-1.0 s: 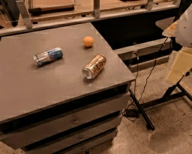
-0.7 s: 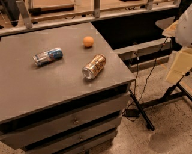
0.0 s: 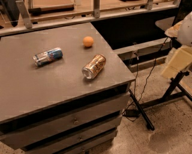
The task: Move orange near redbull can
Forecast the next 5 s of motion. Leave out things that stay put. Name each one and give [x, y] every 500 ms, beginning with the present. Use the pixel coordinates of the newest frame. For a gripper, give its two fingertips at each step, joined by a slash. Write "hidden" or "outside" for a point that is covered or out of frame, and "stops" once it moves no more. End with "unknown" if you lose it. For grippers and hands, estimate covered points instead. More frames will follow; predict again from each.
robot gripper: [165, 76]/[166, 33] [143, 58]/[159, 25] [124, 42]/[147, 19] [109, 39]/[133, 18] [106, 40]/[128, 20] [99, 42]/[119, 23] [93, 44]/[110, 25] [91, 45]/[107, 26] [90, 47]/[104, 28] [87, 48]/[97, 32] [84, 48]/[91, 37]

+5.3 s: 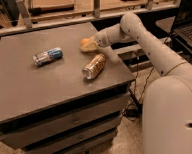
orange: [86, 43] [82, 41] [74, 41] [66, 48] [62, 55] [62, 57] [64, 57] [67, 57] [70, 60] stops
robot gripper: [82, 49]/[87, 40] [78, 46]/[83, 37] [71, 47]/[75, 37] [63, 55]/[68, 45] [59, 62]/[64, 51] [59, 64]/[63, 53] [60, 63]/[64, 53] [62, 61]/[69, 48] [64, 57]/[77, 36] [74, 51]/[88, 31] [83, 45]/[99, 26]

